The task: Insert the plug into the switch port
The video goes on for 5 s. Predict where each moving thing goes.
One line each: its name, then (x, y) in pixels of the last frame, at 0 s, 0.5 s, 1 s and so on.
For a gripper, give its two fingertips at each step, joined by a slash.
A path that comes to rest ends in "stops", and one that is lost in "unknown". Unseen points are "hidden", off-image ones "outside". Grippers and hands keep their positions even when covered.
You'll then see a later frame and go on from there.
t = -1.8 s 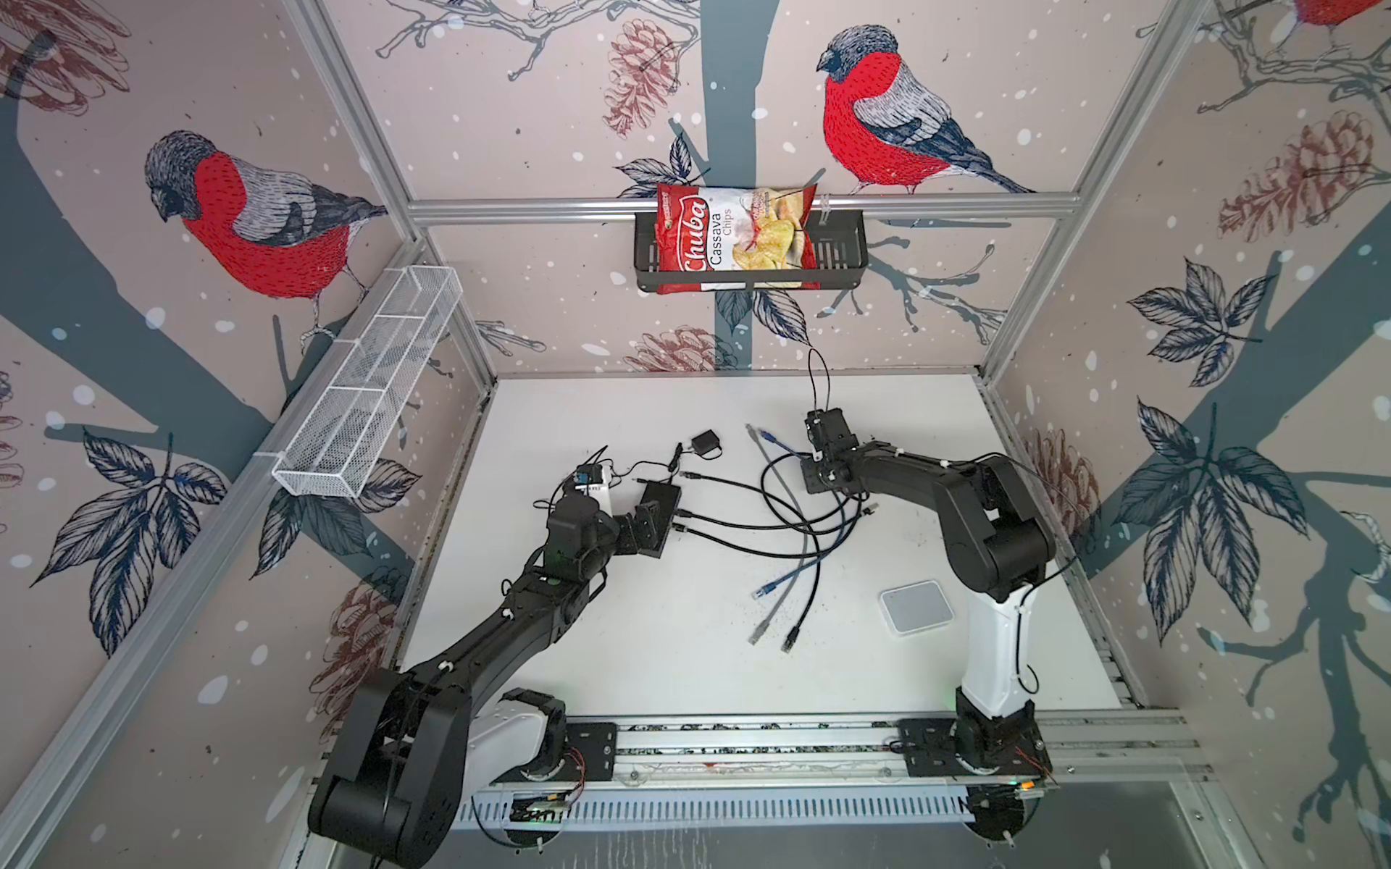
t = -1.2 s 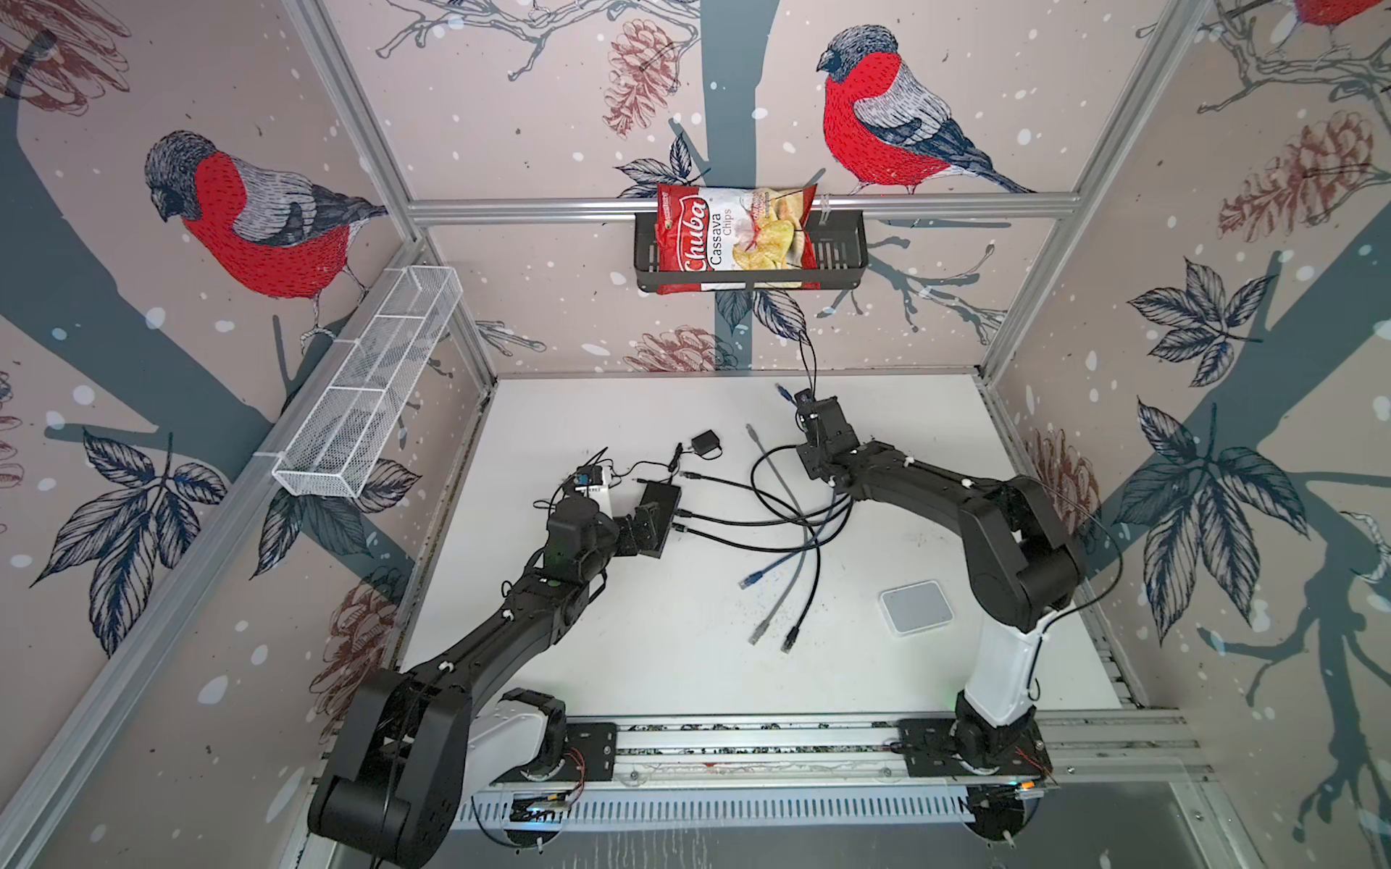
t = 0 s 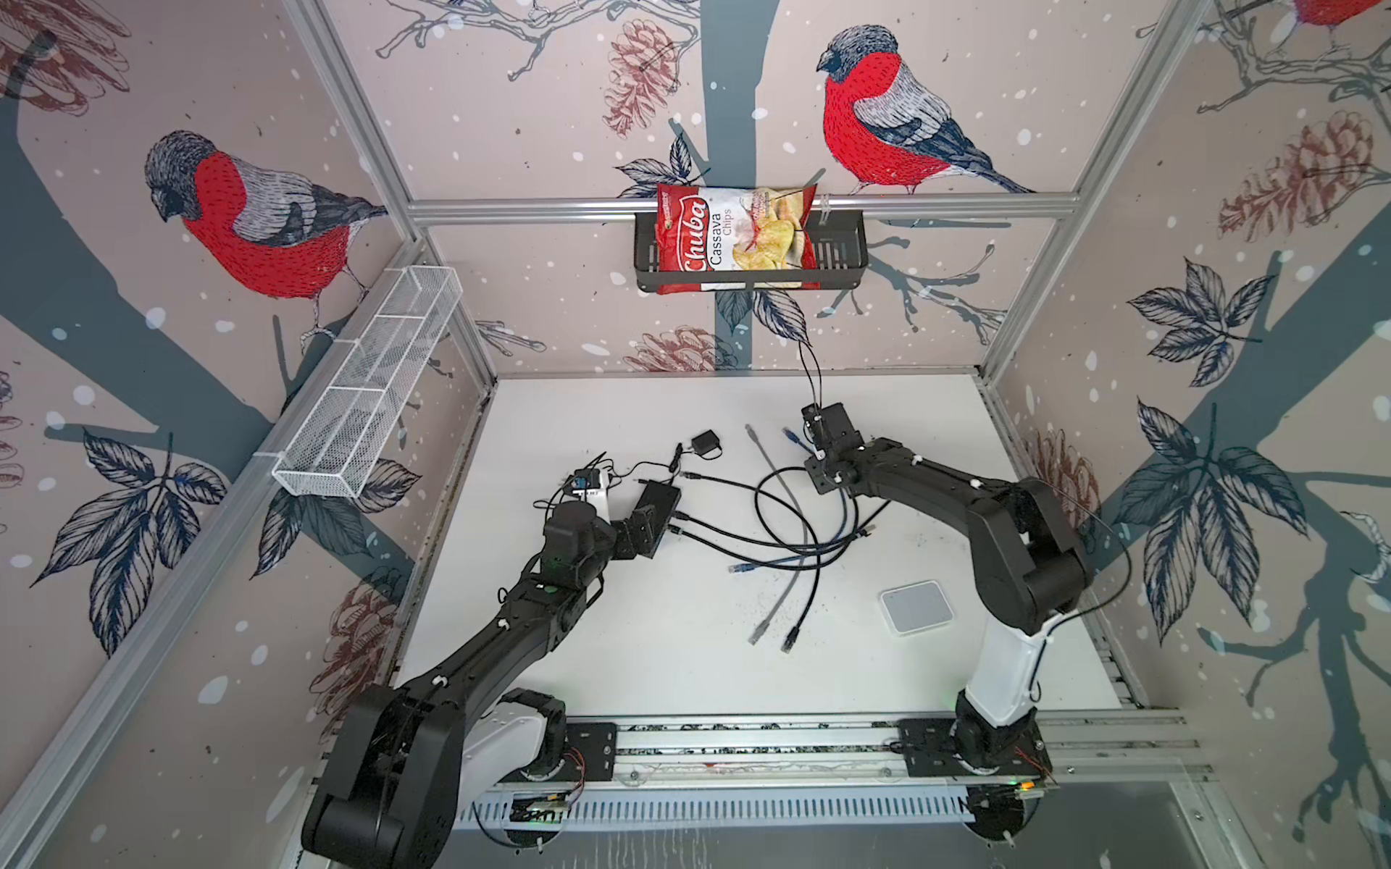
blue ethernet cable: (813, 513) (813, 513) (813, 513) (815, 504) (821, 480) stops
looped black ethernet cable: (778, 513) (778, 513) (778, 513) (780, 505) (786, 484) stops
curved black ethernet cable: (780, 545) (780, 545) (787, 541) (790, 531) (799, 500) stops
robot's left gripper: (605, 511)/(652, 509) (617, 533)/(665, 534) (608, 531)/(657, 530) (603, 529)/(653, 528) (612, 522)/(662, 526) (679, 516)/(719, 535) (734, 520)/(764, 542) (746, 528)/(773, 549) (758, 537)/(767, 546) (753, 541)/(768, 557) (767, 538)/(777, 549)
robot's right gripper: (823, 468)/(841, 460) (759, 540)/(774, 531) (700, 560)/(714, 550) (713, 555)/(728, 545) (735, 532)/(749, 519) (789, 449)/(807, 439) (829, 445)/(848, 439) (832, 447)/(850, 441) (815, 447)/(832, 438) stops

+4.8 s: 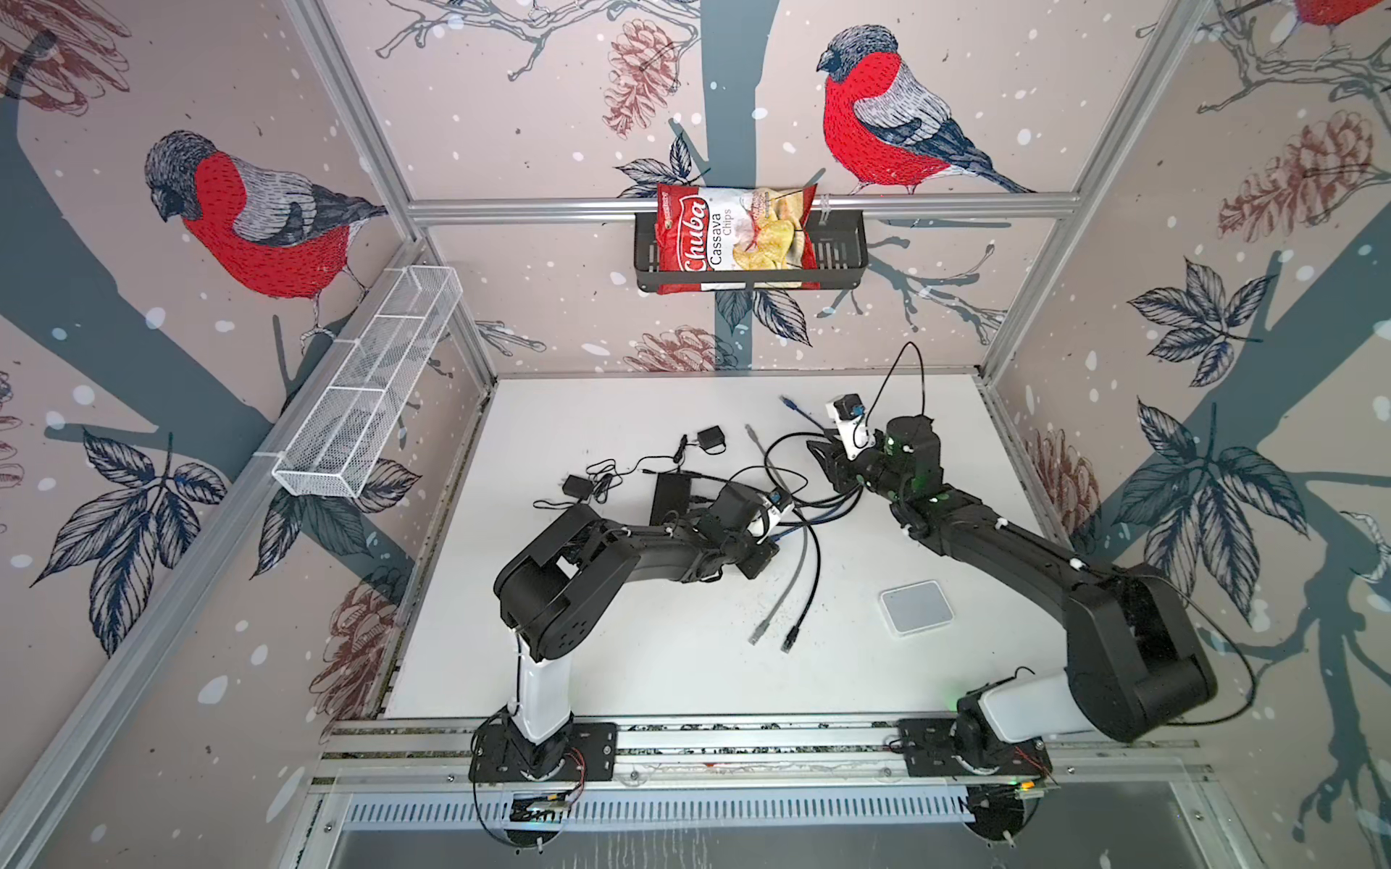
blue ethernet cable: (822, 478) (822, 478) (822, 482) (804, 502) stops
robot's left gripper: (764, 536)/(777, 551) (772, 541)/(774, 543) (759, 548)/(762, 552) (733, 567)/(737, 571) (730, 565)/(733, 569) (732, 563)/(736, 567) (721, 551)/(737, 568) (695, 562)/(717, 587) (722, 547)/(740, 577) (733, 548)/(744, 567) (735, 550)/(739, 556)
robot's right gripper: (809, 444)/(825, 433) (810, 443)/(827, 432) (810, 447)/(826, 435) (780, 488)/(786, 467) (760, 554)/(756, 533) (745, 560)/(741, 544) (743, 554)/(742, 550) (757, 550)/(756, 546) stops

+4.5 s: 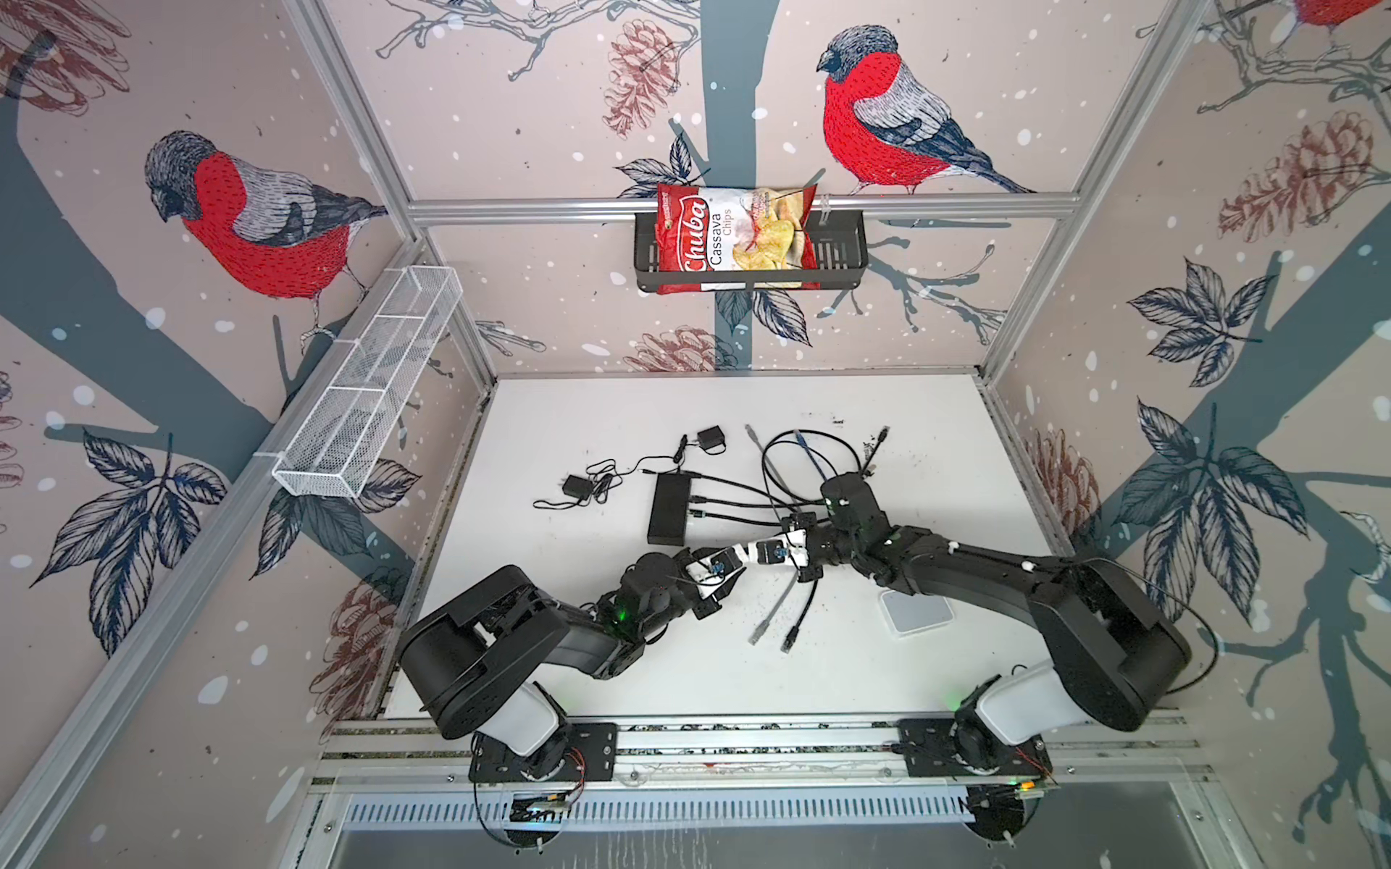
robot's left gripper: (733, 548)/(744, 567) (735, 550)/(739, 556) (739, 551)/(742, 558) (736, 555)/(740, 561) (735, 555)/(739, 562) (734, 555)/(738, 562) (707, 534)/(737, 574) (641, 495)/(689, 510) (634, 511)/(675, 512) (652, 519)/(688, 519) (653, 520)/(688, 520)
robot's right gripper: (756, 551)/(755, 547) (755, 548)/(755, 545) (752, 557)/(751, 546) (752, 558)/(750, 544) (751, 563)/(749, 549) (746, 557)/(745, 551) (743, 554)/(743, 547) (725, 549)/(726, 543) (704, 529)/(706, 524) (707, 541)/(710, 536) (700, 544)/(703, 539)

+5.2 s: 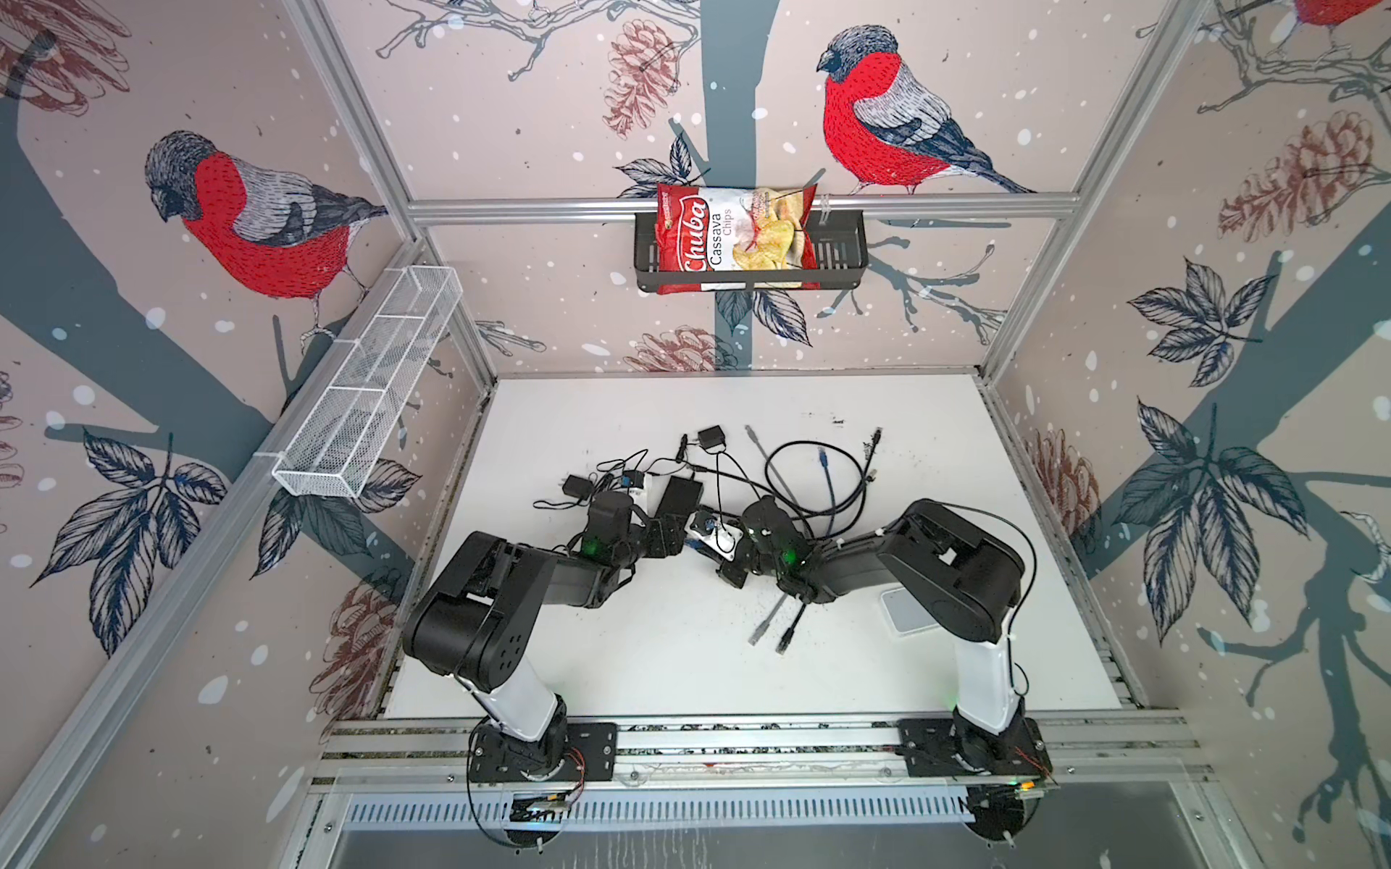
robot's left gripper: (655, 521)/(688, 521) (649, 527)/(679, 525) (647, 527)/(676, 525) (645, 526)/(674, 524) (645, 526)/(675, 525) (641, 525)/(671, 522) (636, 532)/(667, 528) (632, 490)/(672, 492) (684, 480)/(726, 511) (716, 513)/(734, 563) (732, 503)/(747, 551)
robot's right gripper: (697, 550)/(700, 544) (689, 555)/(691, 550) (683, 551)/(686, 546) (679, 553)/(681, 548) (677, 552)/(679, 547) (681, 549)/(684, 543) (679, 546)/(704, 507) (721, 464)/(767, 440) (789, 434)/(841, 438) (817, 463)/(868, 471) (828, 462)/(879, 473)

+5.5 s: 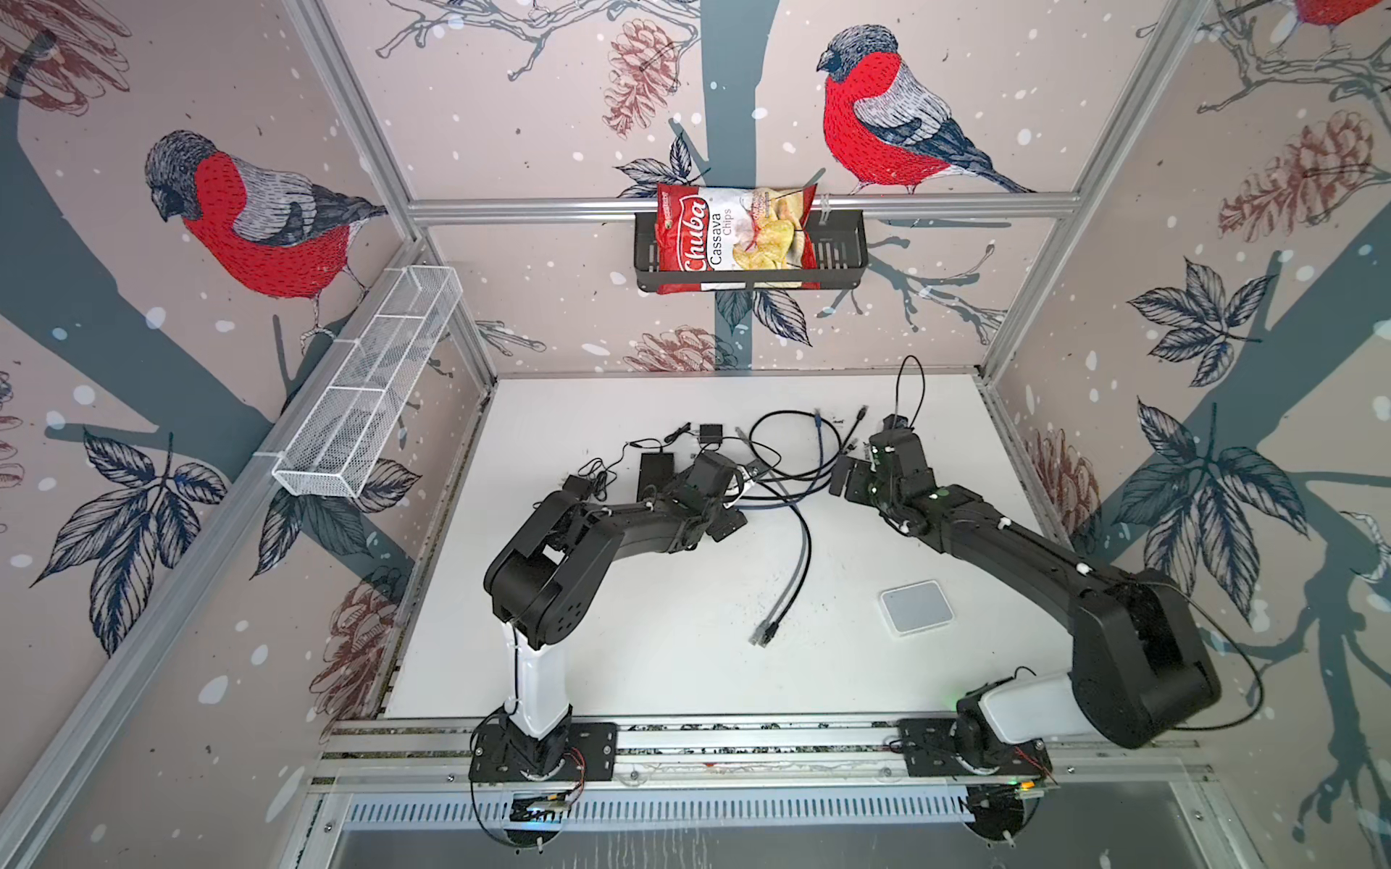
white and grey network switch: (915, 606) (915, 606) (915, 606) (915, 606) (917, 604) (917, 597) (850, 577) (754, 567) (720, 575) stops
robot's left gripper: (708, 472)/(734, 511) (729, 462)/(759, 505) (820, 496)/(849, 544) (883, 568)/(904, 622) (895, 580)/(914, 634) (900, 581)/(914, 620) (834, 554)/(851, 592) (728, 559)/(755, 591) (702, 569)/(732, 594) (694, 551)/(738, 581) (638, 469)/(684, 473)
robot's right gripper: (836, 469)/(886, 481) (866, 473)/(915, 494) (922, 488)/(967, 525) (952, 497)/(996, 539) (958, 498)/(1003, 541) (961, 498)/(1006, 540) (930, 485)/(977, 518) (830, 464)/(882, 471) (794, 453)/(845, 453) (791, 450)/(841, 447) (782, 449)/(831, 446)

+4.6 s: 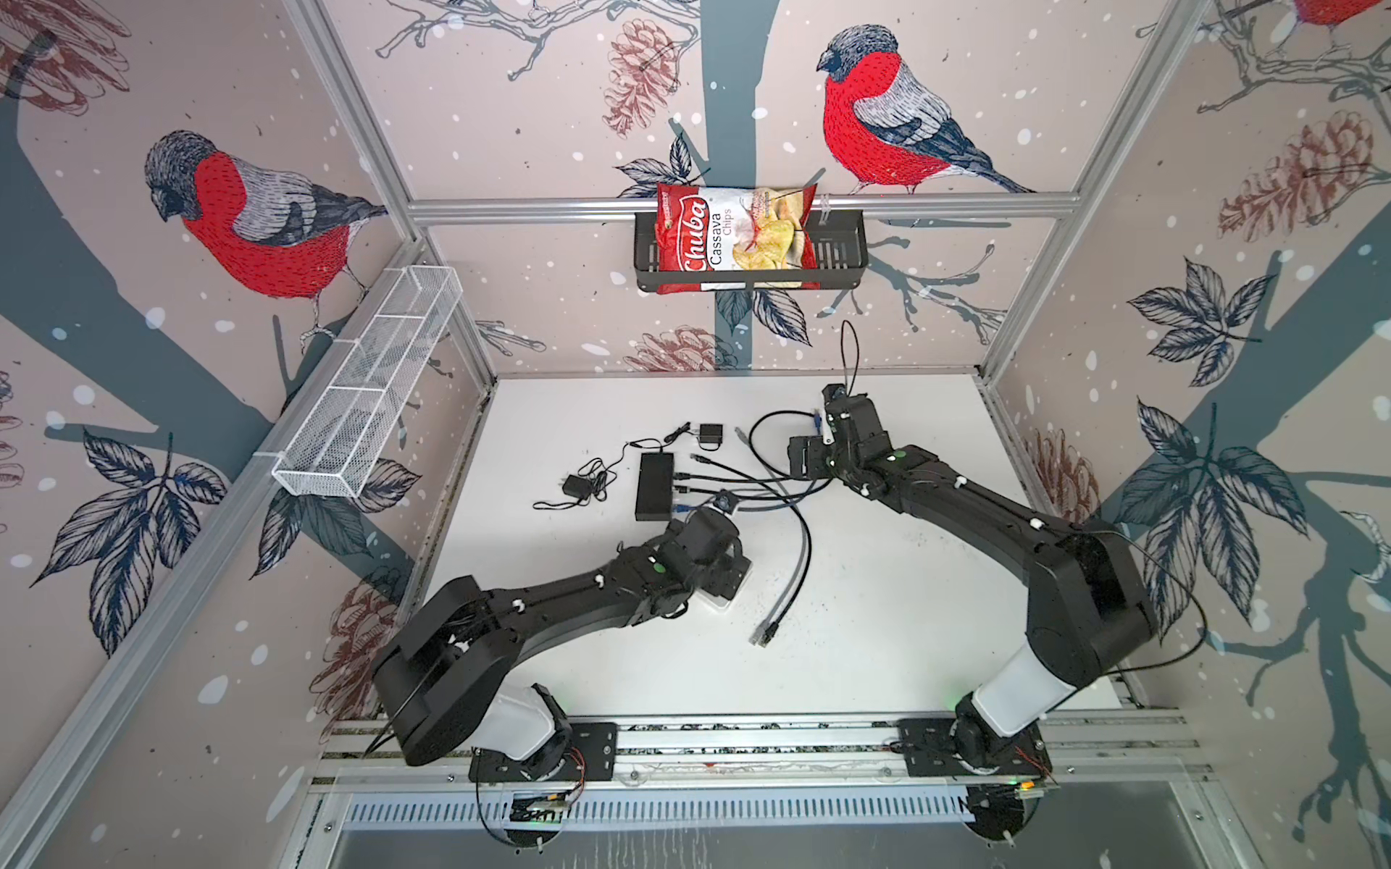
robot's left gripper: (689, 533)/(736, 559) (631, 463)/(675, 464) (627, 439)/(656, 441) (617, 434)/(637, 446) (623, 434)/(638, 443) (626, 438)/(634, 441) (620, 434)/(638, 441) (656, 424)/(676, 433) (666, 433)/(675, 438) (669, 408)/(670, 408) (664, 413)/(681, 421)
robot's right gripper: (790, 450)/(840, 447) (780, 450)/(829, 447) (778, 456)/(826, 452) (778, 466)/(823, 461) (774, 468)/(818, 463) stops

